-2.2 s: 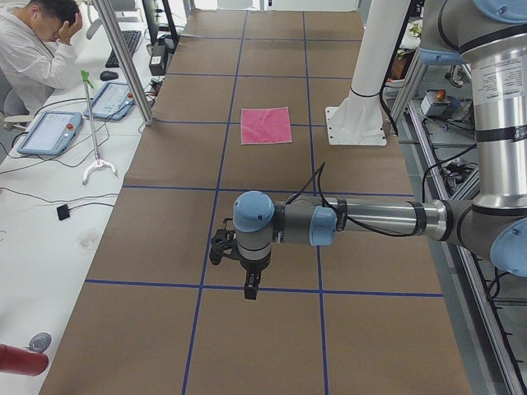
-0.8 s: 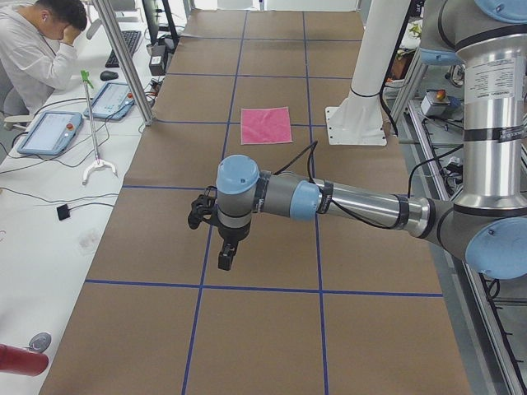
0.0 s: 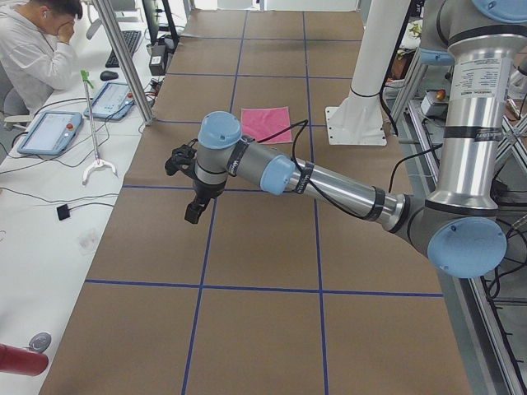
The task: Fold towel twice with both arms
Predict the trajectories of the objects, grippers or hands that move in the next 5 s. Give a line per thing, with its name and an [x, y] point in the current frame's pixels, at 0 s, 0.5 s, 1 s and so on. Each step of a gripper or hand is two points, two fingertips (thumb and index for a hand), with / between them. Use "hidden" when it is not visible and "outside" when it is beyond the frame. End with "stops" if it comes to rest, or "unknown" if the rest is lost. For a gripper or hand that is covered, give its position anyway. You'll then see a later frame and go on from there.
human hand: [64, 27]/[70, 23] [63, 26]/[69, 22] [62, 26]/[67, 22] [62, 27]/[67, 23] [63, 28]/[66, 24] [64, 28]/[66, 24] [67, 36]/[70, 35] [70, 46]/[75, 48] [72, 52]/[77, 55] stops
robot's left gripper: [195, 221]/[212, 199] [213, 192]/[226, 171] [229, 169]/[235, 148] [241, 156]/[242, 136] [253, 148]/[252, 129] [261, 143]/[257, 125] stops
robot's right gripper: [258, 3]/outside [256, 12]/[254, 6] [254, 32]/[255, 27] [259, 60]/[265, 55] [267, 82]/[277, 80] [271, 95]/[282, 95] [276, 104]/[286, 103] [280, 107]/[288, 105] [282, 107]/[289, 105] [282, 108]/[287, 106] [283, 108]/[285, 107]

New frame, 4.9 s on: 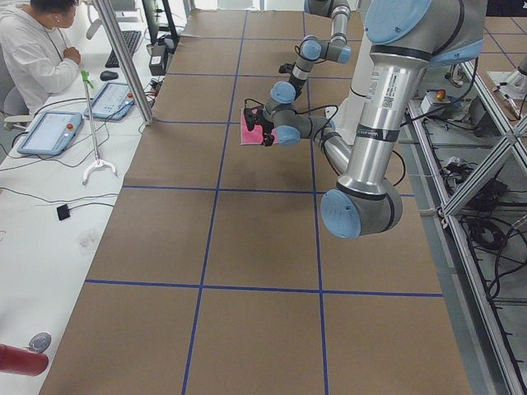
robot's left gripper: [263, 144]/[258, 126] [265, 144]/[260, 126] [276, 143]/[270, 125] [286, 140]/[279, 125] [284, 140]/[279, 129] [288, 141]/[283, 129] [292, 142]/[286, 131] stops

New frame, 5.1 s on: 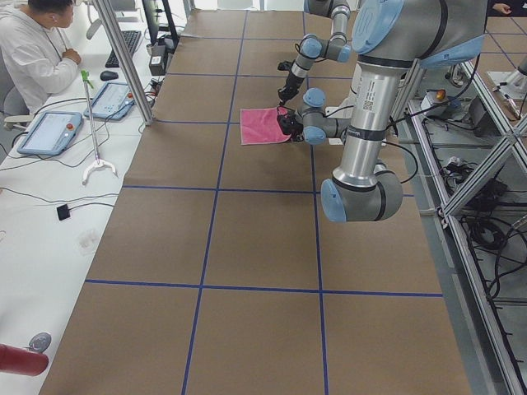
robot's left gripper: [290, 140]/[288, 135] [289, 139]/[288, 135] [289, 138]/[288, 136] [289, 134]/[289, 133] [291, 123]/[291, 123] [288, 124]/[288, 124] [280, 128]/[280, 128] [273, 128]/[273, 128] [266, 129]/[266, 129] [262, 131]/[261, 130] [260, 132]/[260, 132]
robot's right gripper: [281, 106]/[281, 106] [281, 106]/[281, 106] [281, 106]/[281, 106] [281, 103]/[281, 103] [289, 99]/[290, 99] [288, 99]/[288, 99] [275, 100]/[275, 100] [270, 99]/[271, 99] [268, 99]/[268, 99] [265, 99]/[266, 99] [262, 100]/[263, 100]

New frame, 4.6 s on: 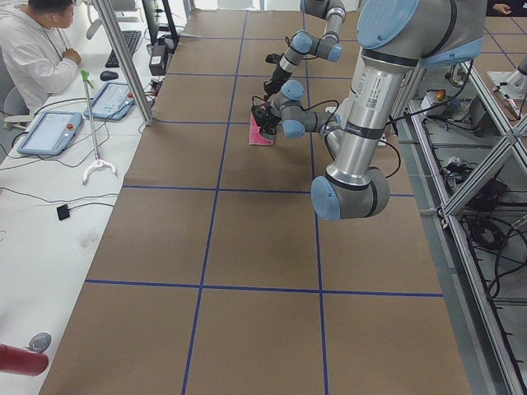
robot's left gripper: [261, 131]/[261, 131] [260, 133]/[260, 133] [259, 136]/[258, 135] [257, 141]/[254, 130] [259, 142]/[254, 125] [264, 142]/[258, 125] [268, 141]/[263, 130] [269, 142]/[265, 132] [270, 143]/[266, 133] stops
robot's right gripper: [265, 99]/[265, 99] [262, 100]/[262, 100] [261, 101]/[261, 101] [253, 98]/[260, 97] [250, 96]/[261, 94] [246, 90]/[255, 85] [242, 82]/[249, 75] stops

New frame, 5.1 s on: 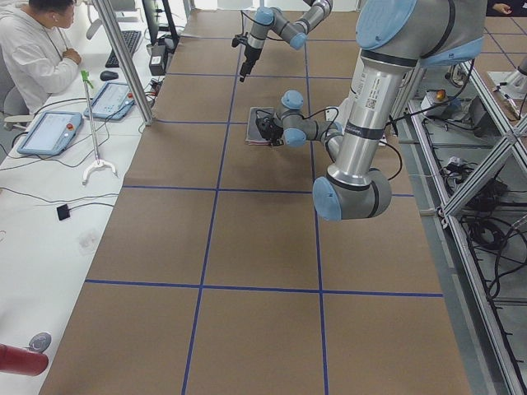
robot's left gripper: [270, 146]/[267, 139] [270, 144]/[268, 140] [269, 143]/[269, 142] [266, 145]/[266, 144] [258, 147]/[258, 146] [260, 139]/[260, 139] [267, 124]/[267, 124] [265, 115]/[265, 114] [266, 112]/[266, 112] [269, 111]/[269, 111] [270, 115]/[270, 105]
robot's right gripper: [242, 81]/[248, 74] [242, 81]/[248, 74] [242, 81]/[248, 74] [240, 77]/[246, 69] [239, 64]/[242, 55] [239, 60]/[241, 51] stops

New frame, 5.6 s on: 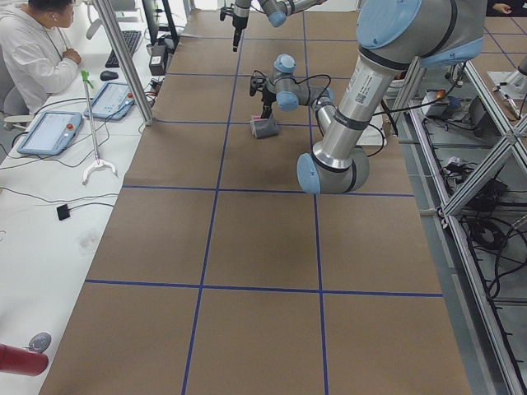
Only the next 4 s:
robot's left gripper: [262, 118]/[263, 103] [249, 134]/[253, 119] [231, 169]/[241, 153] [218, 228]/[232, 207] [220, 282]/[231, 254] [232, 281]/[242, 252] [242, 281]/[250, 251] [246, 279]/[254, 249] [248, 281]/[256, 251]
robot's right gripper: [235, 51]/[238, 42] [242, 28]/[241, 19] [257, 12]/[256, 4] [270, 12]/[270, 4] [270, 9]/[270, 2] [266, 6]/outside stops

